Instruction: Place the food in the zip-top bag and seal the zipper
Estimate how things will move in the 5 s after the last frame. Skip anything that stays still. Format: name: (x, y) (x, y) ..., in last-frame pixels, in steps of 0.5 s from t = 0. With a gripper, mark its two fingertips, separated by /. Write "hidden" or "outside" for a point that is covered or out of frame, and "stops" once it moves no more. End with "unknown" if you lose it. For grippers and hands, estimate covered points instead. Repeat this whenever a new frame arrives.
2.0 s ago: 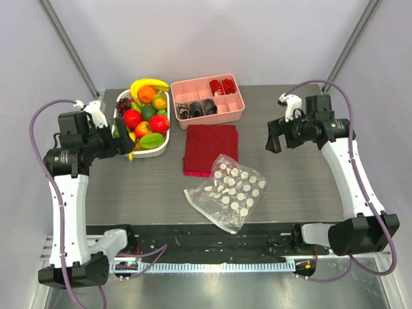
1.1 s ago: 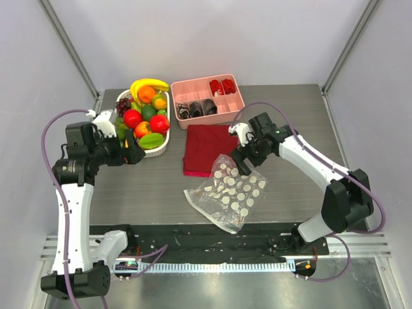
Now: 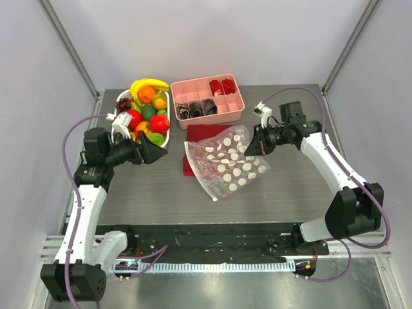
clear polka-dot zip-top bag: (224, 161) (218, 156) (215, 153) (214, 155) (211, 149) (230, 136) (238, 139) (240, 136) (247, 143) (246, 147) (245, 148)
robot's left gripper: (153, 150)/(167, 150) (164, 159)/(173, 160) (171, 158)/(177, 160) (176, 158)/(182, 160) (187, 152)/(187, 152) (220, 130)/(220, 130) (228, 131)/(228, 131) (222, 129)/(222, 129) (223, 133)/(224, 133) (188, 130)/(205, 132) (160, 122)/(176, 138)
robot's right gripper: (245, 154)/(245, 154) (241, 149)/(241, 149) (240, 147)/(240, 147) (239, 148)/(239, 148) (241, 136)/(254, 134) (251, 127)/(268, 121) (242, 131)/(252, 127) (253, 134)/(253, 134) (266, 143)/(266, 143) (256, 145)/(256, 145) (251, 146)/(251, 146)

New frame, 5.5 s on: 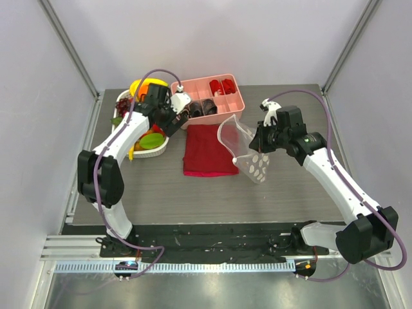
clear polka-dot zip-top bag: (245, 149) (245, 149) (245, 150) (241, 144) (232, 141) (235, 144) (232, 146) (236, 147) stops
red apple with yellow blush: (160, 124) (160, 124) (160, 124) (159, 117) (185, 96) (227, 134) (230, 147) (241, 156) (248, 162) stops
robot's left gripper: (159, 114)/(173, 131) (156, 115)/(169, 130) (154, 117)/(166, 131) (155, 106)/(169, 119) (179, 92)/(194, 104) (221, 130)/(234, 135) (210, 130)/(226, 137) (156, 129)/(169, 146) (149, 130)/(157, 148) (150, 134)/(154, 146) (151, 131)/(155, 140)
robot's right gripper: (251, 146)/(251, 146) (251, 146)/(251, 146) (250, 146)/(250, 146) (246, 142)/(246, 142) (237, 138)/(237, 138) (238, 138)/(238, 138) (239, 139)/(239, 139) stops

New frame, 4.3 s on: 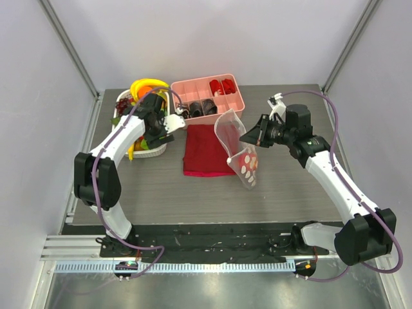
light green starfruit: (153, 142) (153, 138) (170, 118) (210, 119) (228, 134) (232, 126) (235, 135) (244, 152) (249, 153) stops
robot's left gripper: (149, 131)/(155, 146) (150, 136)/(153, 144) (157, 114)/(162, 122) (208, 116)/(214, 121) (224, 135)/(231, 136) (224, 122)/(232, 122) (225, 132)/(234, 132) (210, 125)/(230, 128) (121, 108)/(143, 104) (113, 122)/(133, 115) (117, 122)/(135, 112)

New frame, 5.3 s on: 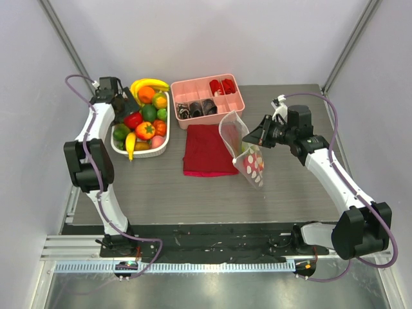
solid red apple: (133, 119) (127, 110) (144, 102) (215, 117) (237, 141) (246, 148) stops
orange-red tomato: (145, 131) (145, 131) (145, 131) hidden (145, 131) (145, 131) (145, 131) (145, 131) (155, 119) (191, 94) (228, 132)
robot's left gripper: (119, 122)/(137, 111) (124, 120)/(137, 112) (118, 91)/(133, 82) (213, 111)/(229, 114) (223, 132)/(243, 140) (162, 110)/(184, 114) (132, 125)/(153, 129) (135, 129)/(155, 133) (134, 123)/(150, 125) (185, 90)/(202, 96) (233, 129)/(249, 136)

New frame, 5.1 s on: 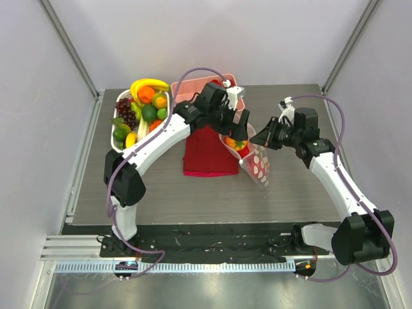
dark green avocado: (149, 113) (149, 113) (149, 113) (149, 113) (149, 114) (148, 114) (147, 115) (147, 115) (146, 113) (174, 107) (233, 121)
robot's left gripper: (230, 130)/(248, 138) (153, 109)/(173, 114) (117, 136)/(135, 135) (132, 121)/(147, 116) (138, 116)/(152, 110) (142, 115)/(150, 112) (130, 107)/(146, 102) (137, 120)/(153, 116) (141, 117)/(154, 114) (145, 103)/(158, 102) (230, 122)/(242, 127)

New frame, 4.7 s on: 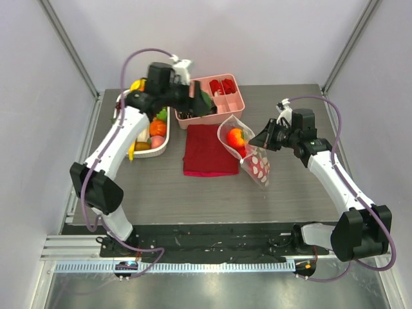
light green starfruit: (256, 156) (255, 153) (251, 147) (245, 146) (240, 145) stops
orange-red tomato: (236, 138) (237, 139) (237, 142) (239, 152) (241, 162) stops
dark green avocado: (203, 102) (245, 138) (254, 166) stops
robot's left gripper: (194, 105)/(206, 107) (234, 142)/(246, 147) (203, 117)/(220, 119) (153, 97)/(175, 97) (145, 102)/(166, 99) (148, 103)/(168, 98) (149, 101)/(163, 97) (140, 89)/(161, 83) (151, 104)/(170, 98) (152, 104)/(166, 101) (151, 85)/(167, 82)

